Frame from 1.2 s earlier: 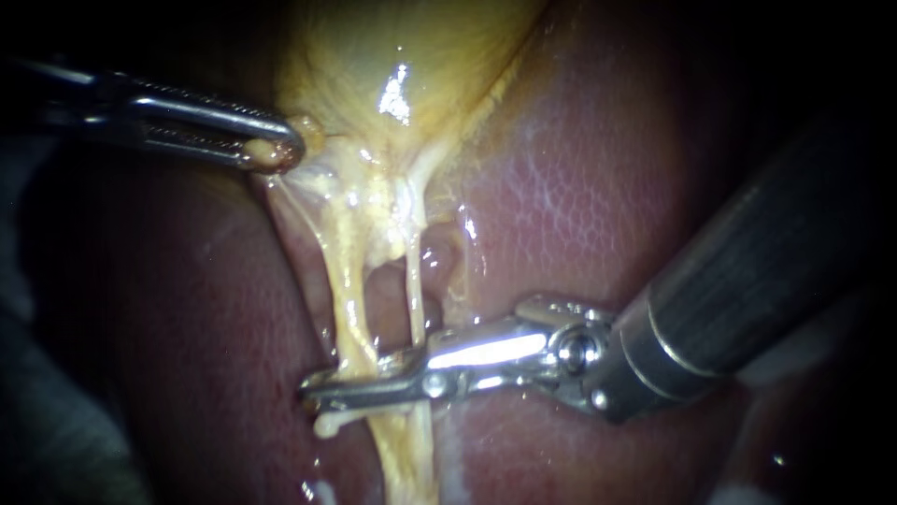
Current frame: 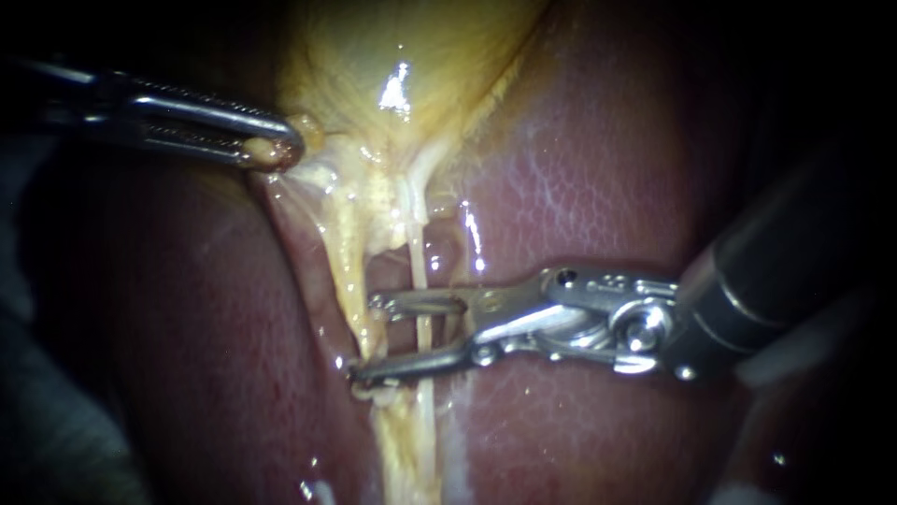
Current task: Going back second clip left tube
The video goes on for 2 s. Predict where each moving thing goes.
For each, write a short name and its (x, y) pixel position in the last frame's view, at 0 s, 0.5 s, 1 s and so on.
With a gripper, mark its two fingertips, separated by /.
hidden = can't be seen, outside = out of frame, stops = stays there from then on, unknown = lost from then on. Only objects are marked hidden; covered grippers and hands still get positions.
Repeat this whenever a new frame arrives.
white surgical clip: (388, 365) (357, 357) (357, 358) (372, 363) (387, 368)
yellow gallbladder with tubes: (398, 137) (397, 138) (397, 139) (407, 143) (418, 147)
left gripper: (301, 144)/(290, 164) (301, 145)/(290, 165) (300, 146)/(289, 166) (324, 156)/(313, 175) (348, 167)/(337, 185)
right gripper: (370, 302)/(349, 375) (432, 288)/(418, 370) (498, 272)/(492, 368) (517, 259)/(512, 354) (537, 245)/(533, 341)

